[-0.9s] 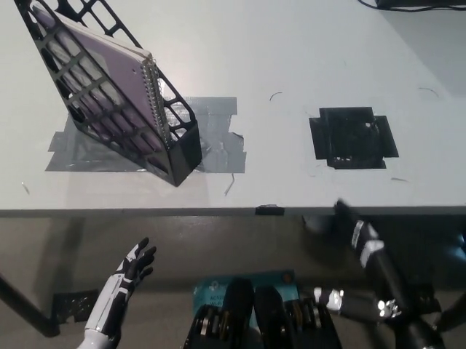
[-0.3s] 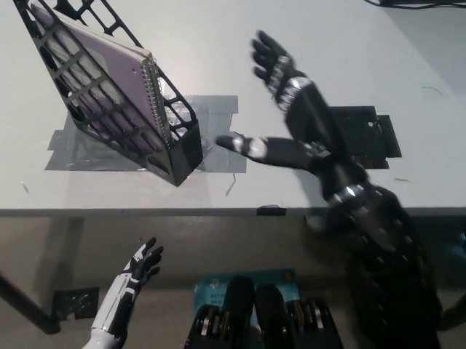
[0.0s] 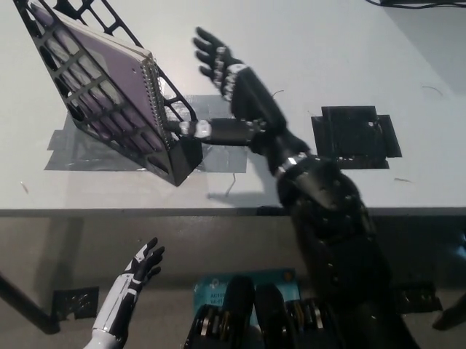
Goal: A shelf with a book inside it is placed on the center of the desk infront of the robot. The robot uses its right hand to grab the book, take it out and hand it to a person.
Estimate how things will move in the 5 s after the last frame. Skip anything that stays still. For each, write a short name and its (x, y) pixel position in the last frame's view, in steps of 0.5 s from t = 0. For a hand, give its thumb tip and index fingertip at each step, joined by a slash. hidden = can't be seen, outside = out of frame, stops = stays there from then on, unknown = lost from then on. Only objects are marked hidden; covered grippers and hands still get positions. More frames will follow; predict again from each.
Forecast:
purple spiral notebook: (111, 87) (111, 87) (111, 87) (111, 87) (111, 87) (109, 88) (112, 89) (120, 82) (133, 52) (173, 9) (271, 0)
left robot hand: (156, 238)/(164, 248) (157, 237)/(165, 246) (159, 234)/(167, 244) (162, 232)/(169, 241) (163, 231)/(170, 241) (164, 229)/(171, 238) (164, 227)/(172, 237) (165, 226)/(172, 236) (166, 227)/(173, 237) stops
right robot hand: (165, 126)/(197, 29) (111, 132)/(135, 39) (100, 135)/(127, 52) (95, 125)/(122, 55) (94, 126)/(120, 58) (90, 123)/(118, 59) (95, 115)/(120, 58) (105, 98)/(131, 51) (128, 42)/(162, 10) (213, 6)/(246, 0) (320, 0)/(353, 0)

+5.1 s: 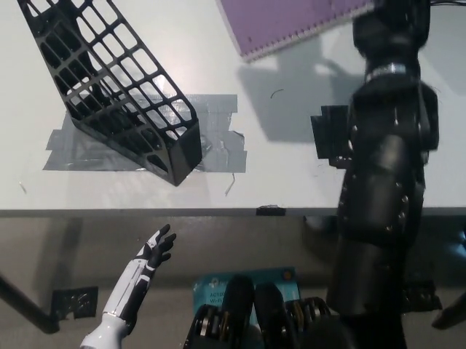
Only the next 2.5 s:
purple spiral notebook: (293, 0) (288, 42) (298, 47) (312, 0) hidden hidden
left robot hand: (169, 225)/(175, 236) (170, 225)/(177, 235) (170, 225)/(177, 234) (170, 221)/(177, 231) (170, 222)/(177, 232) (165, 238)/(173, 248)
right robot hand: (342, 0)/(375, 0) (334, 40)/(360, 31) (339, 58)/(359, 38) (365, 47)/(384, 48) (463, 45)/(465, 33) (342, 265)/(388, 193)

